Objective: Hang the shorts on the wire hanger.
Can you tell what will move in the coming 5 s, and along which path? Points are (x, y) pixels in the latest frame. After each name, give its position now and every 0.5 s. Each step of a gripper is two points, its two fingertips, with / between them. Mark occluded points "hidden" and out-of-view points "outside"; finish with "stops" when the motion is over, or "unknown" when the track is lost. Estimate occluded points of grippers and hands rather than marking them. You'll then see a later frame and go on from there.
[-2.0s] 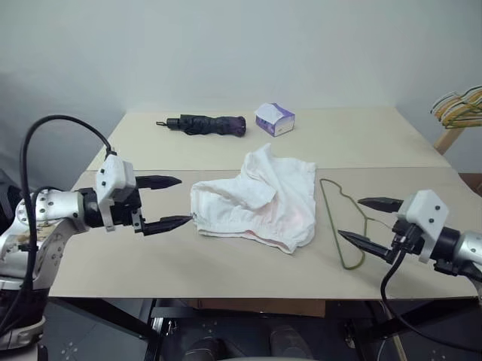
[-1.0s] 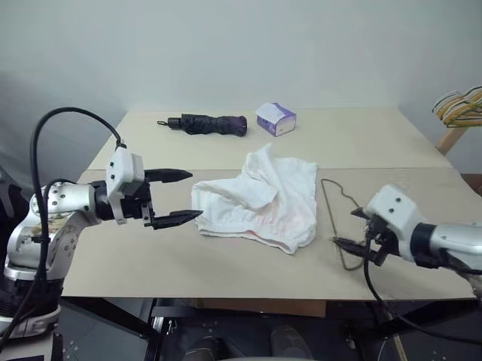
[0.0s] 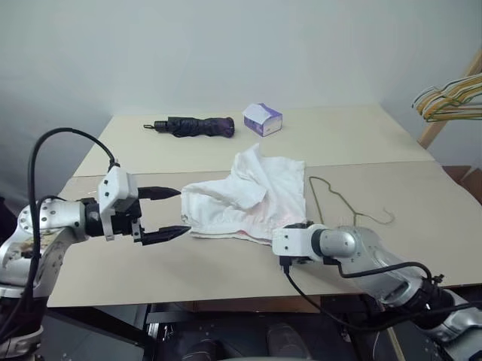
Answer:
white shorts: (251, 199) (252, 197) (292, 195) (288, 194) (292, 192) (295, 193) (300, 193) (285, 193) (276, 193) (273, 193) (270, 195)
green wire hanger: (342, 219) (343, 219) (327, 209) (322, 208) (326, 206) (329, 208) (334, 208) (316, 204) (307, 202) (311, 202) (320, 205)
left gripper: (182, 193)/(191, 227) (182, 190)/(193, 226) (191, 192)/(200, 228) (197, 194)/(205, 230) (208, 193)/(213, 229) (220, 193)/(225, 231) (271, 170)/(264, 207) (296, 179)/(288, 201) (294, 186)/(291, 192) (242, 179)/(241, 183) (196, 187)/(200, 192)
right gripper: (282, 229)/(279, 241) (281, 229)/(280, 233) (347, 183)/(348, 187) (326, 190)/(327, 220) (294, 219)/(285, 254) (300, 236)/(296, 244) (305, 238)/(304, 242) (302, 238)/(301, 242) (299, 238)/(298, 241) (297, 238)/(296, 242) (294, 237)/(293, 241)

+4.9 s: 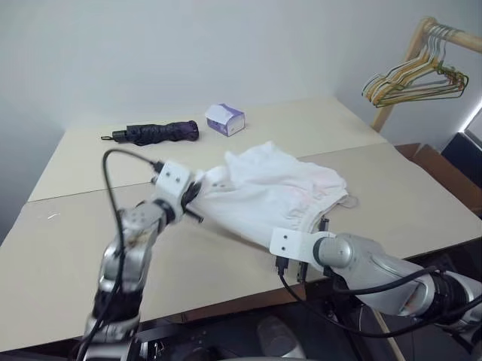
white shorts: (270, 193) (273, 202) (279, 202) (270, 199) (262, 197) (251, 204) (229, 221) (239, 208) (235, 192) (232, 176) (226, 175)
green wire hanger: (316, 204) (337, 211) (349, 217) (333, 207) (321, 199) (318, 199) (323, 203) (338, 211) (330, 209) (323, 208) (320, 207)
left gripper: (200, 183)/(202, 186) (180, 204)/(194, 216) (162, 187)/(166, 223) (183, 192)/(187, 216) (196, 198)/(199, 208) (169, 225)/(171, 228) (149, 259)/(151, 262) (162, 224)/(163, 228) (165, 206)/(166, 209) (168, 188)/(169, 191) (160, 198)/(161, 201)
right gripper: (294, 237)/(293, 241) (294, 238)/(293, 241) (295, 238)/(294, 242) (297, 236)/(296, 240) (300, 235)/(298, 239) (300, 236)/(299, 240) (298, 236)/(299, 240) (292, 201)/(293, 205) (289, 190)/(290, 193) (286, 178)/(287, 181) (282, 181)/(283, 184)

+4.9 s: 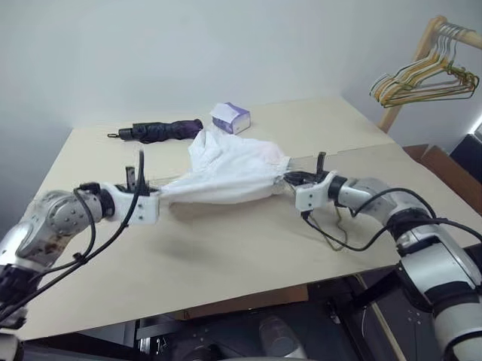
white shorts: (228, 170) (217, 197) (206, 223) (203, 241) (209, 246) (209, 251) (199, 256) (196, 255) (189, 259) (185, 261) (182, 261)
green wire hanger: (319, 207) (321, 207) (323, 207) (329, 209) (337, 213) (339, 214) (330, 211) (340, 170) (310, 151) (279, 156) (274, 157)
left gripper: (162, 190)/(163, 193) (155, 230)/(156, 233) (147, 271)/(149, 274) (149, 282)/(152, 292) (179, 220)/(184, 249) (211, 171)/(218, 215) (234, 174)/(240, 217) (228, 158)/(240, 194) (227, 152)/(238, 181) (229, 168)/(237, 194) (233, 187)/(236, 200)
right gripper: (282, 175)/(283, 178) (282, 202)/(283, 205) (282, 228)/(283, 233) (292, 243)/(290, 251) (326, 223)/(315, 241) (352, 210)/(335, 234) (347, 234)/(344, 238) (358, 208)/(356, 211) (347, 165)/(346, 168) (328, 147)/(327, 151) (322, 147)/(321, 151)

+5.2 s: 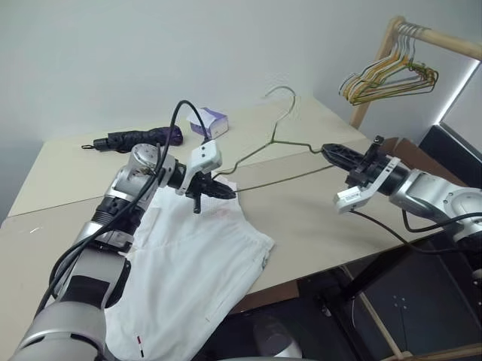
white shorts: (180, 262) (184, 260) (188, 258) (198, 255) (199, 254) (196, 254) (194, 255) (194, 255) (194, 255) (195, 254) (205, 251)
green wire hanger: (273, 155) (266, 159) (256, 163) (259, 177) (259, 190) (269, 193) (268, 190) (271, 189) (309, 202) (318, 217) (313, 217)
left gripper: (235, 193)/(236, 196) (227, 193)/(228, 196) (218, 192)/(218, 195) (216, 198)/(217, 202) (212, 205)/(212, 208) (221, 202)/(221, 206) (220, 202)/(220, 205) (222, 196)/(221, 209) (205, 169)/(213, 193) (196, 172)/(204, 206) (190, 181)/(199, 216)
right gripper: (322, 146)/(322, 150) (315, 154)/(309, 172) (306, 164)/(295, 202) (322, 172)/(314, 208) (313, 173)/(307, 205) (307, 188)/(302, 223) (306, 204)/(304, 209) (305, 212)/(304, 215) (324, 248)/(323, 251) (323, 269)/(323, 272) (321, 268)/(321, 271)

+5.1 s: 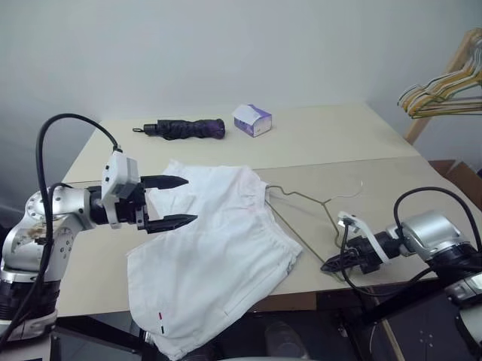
white shorts: (208, 250) (207, 249) (215, 247) (217, 246) (215, 244) (208, 242) (197, 256) (193, 261) stops
green wire hanger: (313, 216) (300, 205) (301, 209) (292, 199) (294, 177) (275, 161) (266, 186) (263, 194) (257, 191) (256, 189) (253, 181)
left gripper: (189, 182)/(198, 217) (190, 184)/(199, 219) (188, 188)/(199, 223) (188, 188)/(199, 223) (191, 180)/(202, 217) (186, 143)/(197, 179) (215, 169)/(214, 204) (225, 188)/(218, 214) (213, 202)/(213, 206) stops
right gripper: (321, 267)/(321, 270) (313, 251)/(313, 254) (325, 256)/(325, 259) (312, 241)/(313, 244) (315, 219)/(316, 222) (316, 193)/(316, 196) (311, 210)/(311, 213) (310, 217)/(310, 220) (304, 215)/(304, 218) (313, 205)/(310, 212) (351, 171)/(336, 195)

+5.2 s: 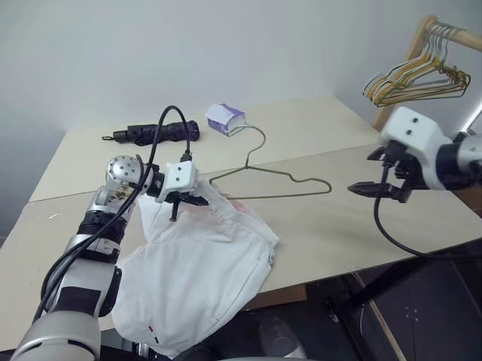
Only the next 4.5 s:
white shorts: (191, 261) (191, 260) (192, 258) (192, 257) (195, 257) (218, 255) (236, 251) (240, 250) (243, 249) (246, 248)
green wire hanger: (252, 178) (251, 173) (248, 168) (245, 166) (242, 165) (237, 178) (233, 190) (231, 197) (231, 201) (235, 197)
left gripper: (209, 201)/(209, 205) (210, 198)/(210, 202) (208, 195)/(208, 199) (206, 193)/(206, 196) (204, 193)/(204, 196) (203, 202)/(203, 206) (201, 208)/(201, 212) (199, 211)/(199, 215) (197, 215)/(197, 218) (199, 211)/(199, 215)
right gripper: (367, 158)/(347, 188) (316, 207)/(297, 227) (277, 239)/(261, 253) (257, 247)/(250, 254) (257, 243)/(256, 246) (283, 221)/(281, 224) (299, 208)/(297, 210) (303, 207)/(302, 210) (294, 202)/(292, 205) (296, 195)/(283, 211)

